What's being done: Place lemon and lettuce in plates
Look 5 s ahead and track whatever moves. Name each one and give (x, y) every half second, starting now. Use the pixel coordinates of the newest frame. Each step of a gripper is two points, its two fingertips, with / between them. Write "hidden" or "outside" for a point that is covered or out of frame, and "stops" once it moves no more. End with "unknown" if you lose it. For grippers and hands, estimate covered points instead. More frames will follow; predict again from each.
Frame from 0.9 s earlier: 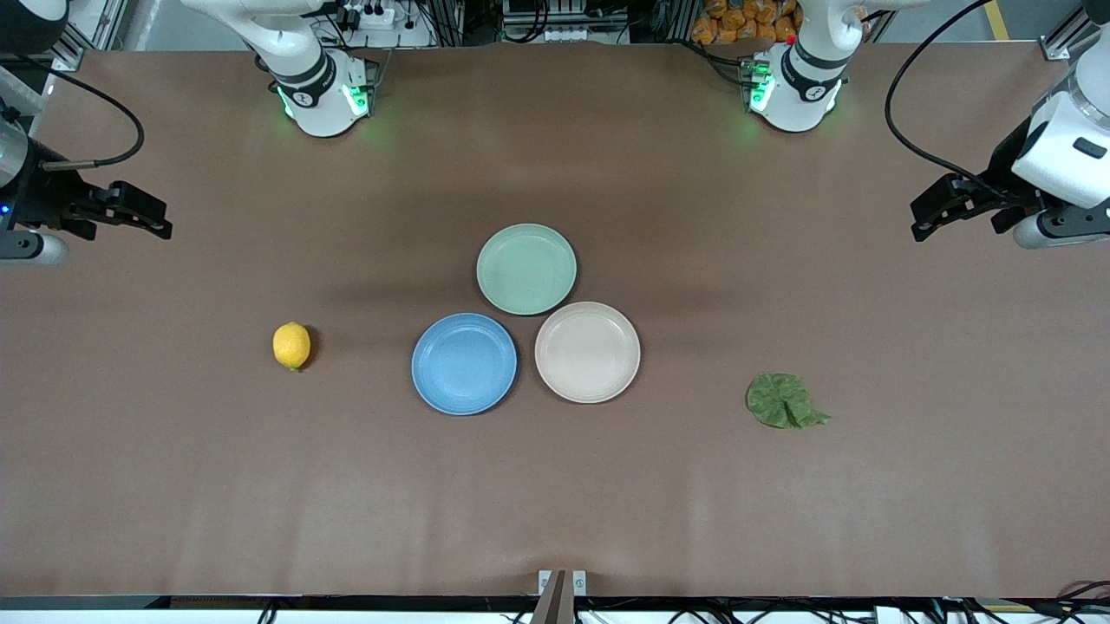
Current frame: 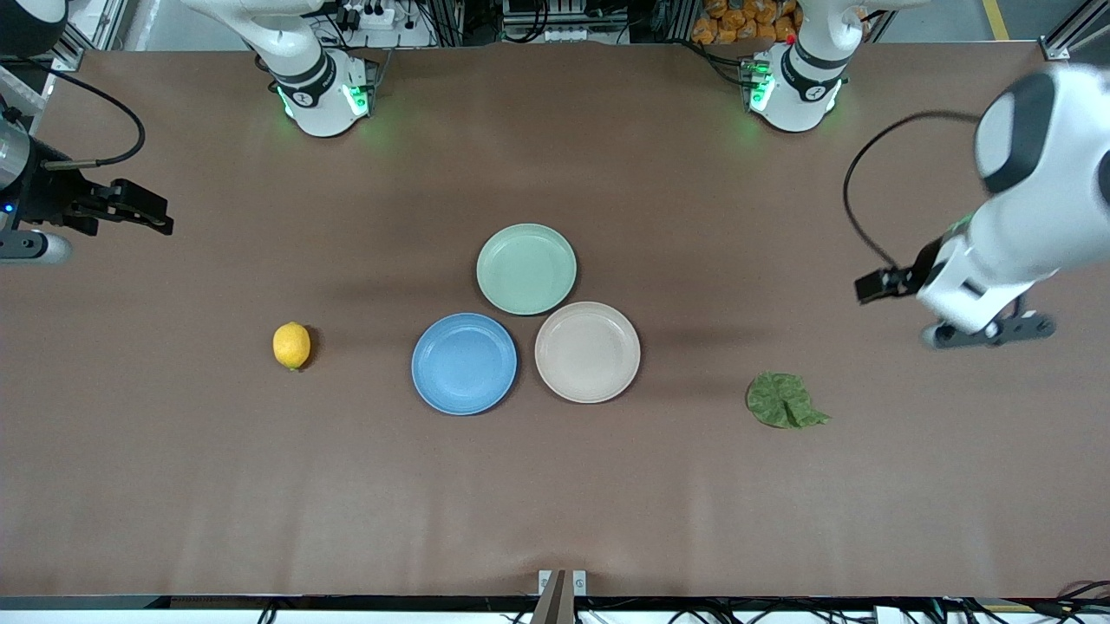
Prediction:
yellow lemon: (291, 345) (291, 345) (291, 345) (291, 345) (291, 345) (298, 348) (365, 345) (429, 348) (462, 356) stops
green lettuce leaf: (784, 400) (784, 400) (784, 400) (784, 400) (784, 400) (787, 400) (786, 405) (789, 409) (793, 407) (770, 394) (722, 377)
robot's left gripper: (863, 298)/(926, 291) (816, 362)/(869, 356) (791, 388)/(840, 383) (781, 397)/(828, 392) (776, 402)/(815, 398) (786, 401)/(795, 400) (787, 404)/(788, 403) (791, 408)/(792, 408) (794, 404)/(795, 404) (775, 390)/(776, 390) (721, 372)/(722, 372)
robot's right gripper: (101, 229)/(169, 228) (125, 286)/(185, 288) (209, 343)/(259, 344) (257, 347)/(302, 346) (265, 346)/(309, 346) (283, 351)/(312, 350) (326, 354)/(357, 357) (431, 344)/(462, 349) (447, 358)/(479, 365) (434, 366)/(478, 377) (317, 364)/(367, 374)

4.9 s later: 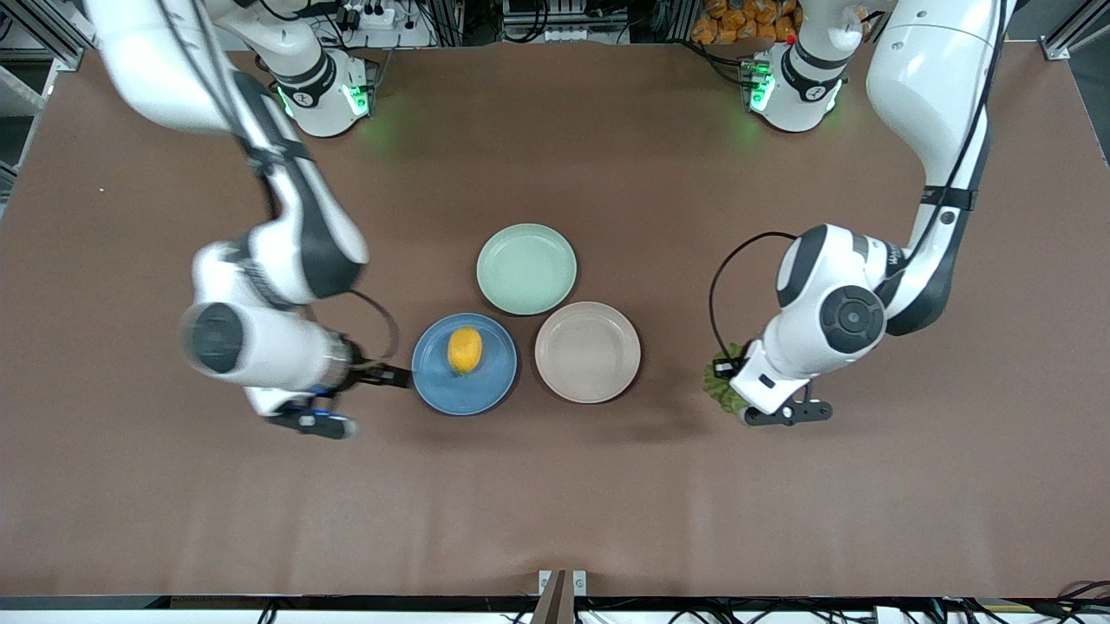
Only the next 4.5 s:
green lettuce leaf: (735, 381) (672, 362) (608, 343) (595, 340) stops
robot's left gripper: (734, 377)/(735, 377) (666, 346)/(666, 345) (601, 332)/(602, 332) (570, 335)/(597, 327) (611, 345)/(662, 334) (749, 308)/(811, 303) (825, 262)/(892, 258) (869, 245)/(940, 240) (900, 243)/(970, 240) (921, 243)/(994, 239)
robot's right gripper: (357, 369)/(406, 379) (174, 339)/(227, 353) (107, 251)/(170, 259) (102, 233)/(169, 239) (103, 226)/(171, 228) (95, 225)/(165, 227) (93, 228)/(163, 229) (92, 232)/(161, 233) stops

